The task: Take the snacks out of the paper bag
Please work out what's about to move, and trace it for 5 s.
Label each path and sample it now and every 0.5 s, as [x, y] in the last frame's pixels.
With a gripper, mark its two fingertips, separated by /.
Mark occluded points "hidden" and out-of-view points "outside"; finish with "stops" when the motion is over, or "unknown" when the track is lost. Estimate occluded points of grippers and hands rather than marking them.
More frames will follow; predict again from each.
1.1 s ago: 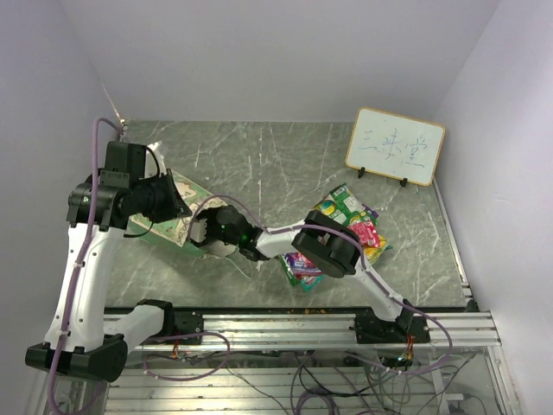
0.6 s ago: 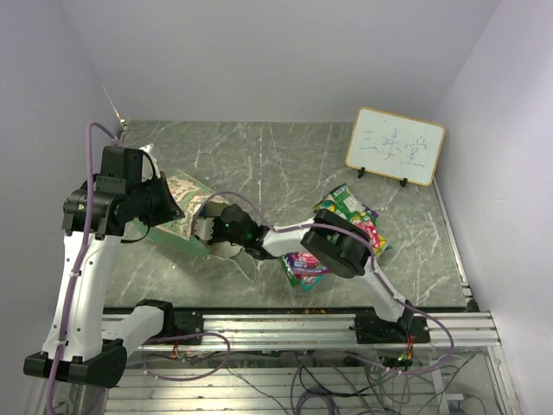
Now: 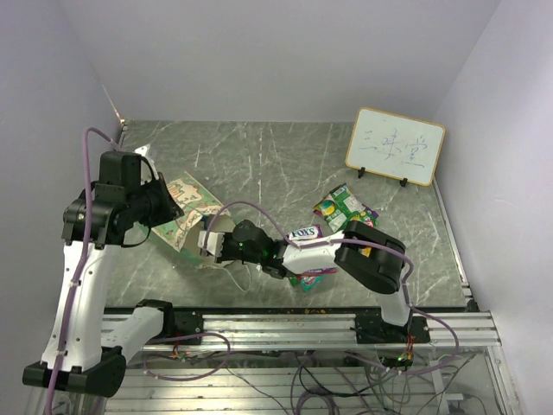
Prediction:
green patterned paper bag: [186, 220] [184, 222] [177, 225] [174, 222] [175, 221] [190, 231] [196, 233] [201, 229] [209, 213] [211, 199] [201, 209]
blue and white snack packet: [204, 223] hidden hidden hidden hidden hidden hidden [229, 222] [264, 179] [299, 168] [298, 222]
robot's left gripper: [182, 212]/[182, 212] [192, 209]/[192, 209] [198, 208]/[198, 208] [197, 210]/[197, 210] [185, 212]/[185, 212] [186, 201]/[186, 201] [190, 191]/[190, 191] [192, 183]/[192, 183] [206, 147]/[206, 147] [178, 178]/[178, 178] [167, 205]/[173, 201]
robot's right gripper: [211, 241]/[211, 240] [192, 236]/[196, 221] [181, 219]/[188, 201] [184, 215]/[186, 210] [194, 215]/[194, 214] [212, 236]/[212, 235] [222, 234]/[222, 232] [236, 227]/[236, 225] [276, 161]/[277, 160] [311, 161]/[312, 160] [302, 227]/[303, 226]

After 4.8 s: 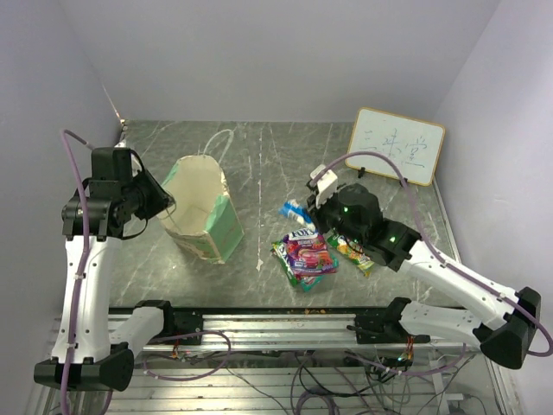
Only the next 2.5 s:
blue and white snack packet: [297, 214] [298, 239] [299, 249] stops
robot's left gripper: [170, 202]/[174, 200] [153, 216]/[180, 197] [143, 205]/[172, 186] [131, 196]/[163, 179] [126, 170]/[163, 160] [125, 132]/[168, 133]
robot's right gripper: [304, 208]/[304, 207] [304, 243]/[305, 242] [303, 245]/[305, 244] [301, 246]/[309, 239] [290, 184]/[324, 173] [377, 144]/[417, 147]

